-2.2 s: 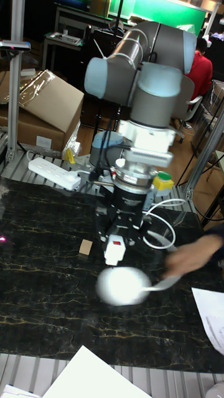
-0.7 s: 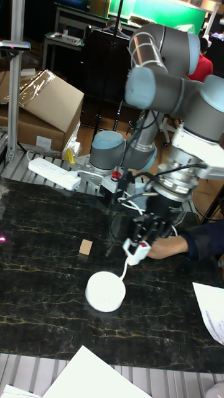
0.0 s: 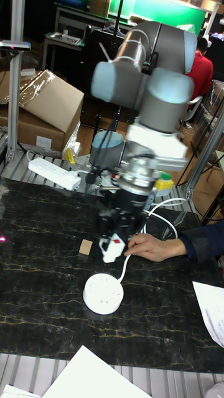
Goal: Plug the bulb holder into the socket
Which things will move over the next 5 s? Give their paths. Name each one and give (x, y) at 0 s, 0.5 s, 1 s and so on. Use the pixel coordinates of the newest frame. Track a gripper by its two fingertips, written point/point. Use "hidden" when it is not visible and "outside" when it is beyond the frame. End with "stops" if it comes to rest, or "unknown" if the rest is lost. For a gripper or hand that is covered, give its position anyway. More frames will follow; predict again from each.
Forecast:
white bulb holder with red switch: (113, 249) (108, 254) (109, 258) (110, 261) (110, 262) (109, 263) stops
black two-finger gripper: (104, 250)/(120, 250) (99, 256)/(117, 258) (99, 260)/(117, 263) (100, 264)/(119, 266) (100, 265)/(119, 268) (100, 266)/(118, 268) stops

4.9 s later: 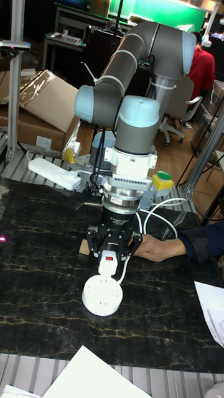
white bulb holder with red switch: (107, 263) (107, 263) (107, 263) (107, 263) (107, 264) (107, 265) (107, 267) (107, 268) stops
black two-finger gripper: (98, 266)/(117, 268) (98, 266)/(117, 268) (98, 266)/(116, 268) (98, 266)/(116, 268) (98, 267)/(117, 269) (96, 268)/(118, 270) (93, 269)/(120, 270) (90, 270)/(121, 270) (97, 262)/(123, 263) (113, 251)/(125, 252) (125, 248)/(128, 249)

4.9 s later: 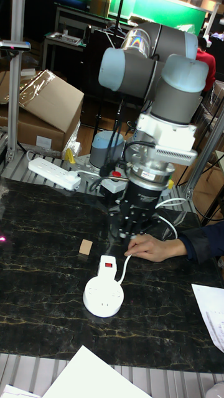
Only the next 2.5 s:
black two-finger gripper: (123, 247)/(126, 248) (132, 254)/(135, 254) (141, 260)/(144, 261) (137, 265)/(140, 266) (125, 269)/(128, 270) (125, 267)/(128, 268)

